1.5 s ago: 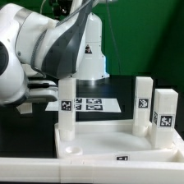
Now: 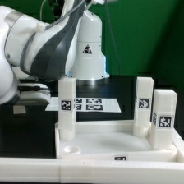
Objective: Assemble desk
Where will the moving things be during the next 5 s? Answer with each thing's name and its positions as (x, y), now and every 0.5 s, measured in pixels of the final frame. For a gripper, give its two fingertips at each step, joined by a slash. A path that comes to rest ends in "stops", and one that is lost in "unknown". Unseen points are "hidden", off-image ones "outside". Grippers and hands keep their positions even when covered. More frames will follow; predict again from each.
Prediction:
white desk leg: (20, 106) (19, 99) (17, 91) (16, 83) (14, 75) (13, 81) (14, 82) (17, 82) (29, 84) (30, 85) (52, 96)
gripper: outside/(25, 104) (7, 105)/(18, 104) (10, 98)/(21, 97) (10, 89)/(22, 87) (7, 71)/(19, 69) (6, 72)/(20, 70) (1, 68)/(15, 66) (6, 61)/(23, 59) (12, 61)/(29, 59) (20, 60)/(39, 59) (41, 72)/(59, 70)

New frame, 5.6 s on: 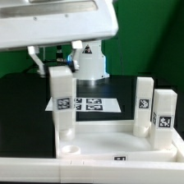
white desk leg: (62, 102) (64, 103) (65, 105) (67, 108) (67, 110) (63, 110) (67, 112) (69, 114) (72, 116) (71, 118) (64, 119)
white desk top with attached legs: (116, 138) (116, 138) (116, 138) (116, 138) (116, 138) (116, 138) (116, 138) (115, 138) (115, 139) (113, 139) (107, 140)
gripper: (49, 76)/(68, 74) (67, 81)/(86, 79) (56, 75)/(74, 74) (56, 77)/(75, 76) (58, 82)/(76, 82) (54, 80)/(72, 80) (59, 83)/(77, 83) (57, 83)/(75, 83) (64, 85)/(82, 85) (64, 90)/(82, 90) (57, 91)/(75, 92)

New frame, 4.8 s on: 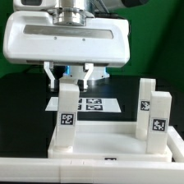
white desk leg: (67, 119) (58, 120) (57, 120) (57, 120) (57, 120) (57, 120) (57, 120) (57, 120) (57, 120) (56, 120) (55, 120)
white desk top with attached legs: (110, 140) (102, 141) stops
gripper: (60, 91)/(78, 92) (53, 91)/(71, 92) (39, 90)/(78, 94) (31, 81)/(71, 84) (41, 91)/(79, 90) (36, 81)/(73, 77) (31, 86)/(70, 86) (30, 87)/(70, 87) (37, 98)/(78, 98) (46, 102)/(64, 101) (46, 101)/(64, 101)

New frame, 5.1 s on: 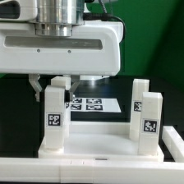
white desk leg: (55, 120) (60, 121) (65, 121) (68, 121) (68, 121) (68, 121) (69, 122) (70, 122) (74, 123) (75, 123) (76, 123)
white desk top with attached legs: (101, 141) (105, 140) (109, 139) (112, 138) (112, 138) (112, 138) (112, 138) (112, 137) stops
gripper: (46, 101)/(64, 102) (50, 101)/(65, 103) (58, 101)/(68, 104) (54, 101)/(84, 106) (51, 105)/(91, 104) (50, 105)/(88, 102) (60, 104)/(77, 103) (60, 104)/(78, 104) (68, 105)/(83, 107) (69, 104)/(81, 108) (63, 104)/(98, 108)

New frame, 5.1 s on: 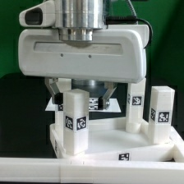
white desk leg: (76, 123) (76, 123) (76, 123) (76, 123) (73, 124) (71, 125) (72, 125) stops
white desk top with attached legs: (112, 136) (112, 136) (111, 136) (113, 137) (119, 140) (121, 142) stops
gripper: (62, 104)/(99, 108) (58, 106)/(98, 104) (58, 107)/(94, 103) (68, 106)/(84, 104) (64, 107)/(82, 107) (64, 106)/(79, 109) (66, 105)/(76, 110) (63, 103)/(91, 109) (55, 106)/(94, 108) (53, 107)/(92, 105) (65, 106)/(83, 105)

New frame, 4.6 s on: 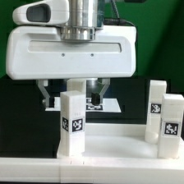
white desk leg: (73, 125) (74, 125) (74, 125) (72, 125) (72, 125) (73, 125) (73, 125) (73, 125) (72, 125) (69, 125) (67, 123)
white desk top with attached legs: (121, 142) (121, 142) (121, 142) (121, 142) (120, 142) (120, 142) (120, 142) (120, 142) (119, 142) (116, 142) (116, 140)
gripper: (54, 106)/(93, 104) (66, 106)/(83, 105) (65, 105)/(83, 106) (64, 105)/(78, 107) (66, 104)/(77, 108) (57, 104)/(91, 109) (53, 106)/(93, 107) (53, 108)/(92, 106) (56, 108)/(86, 105) (63, 108)/(80, 106) (58, 106)/(75, 107)

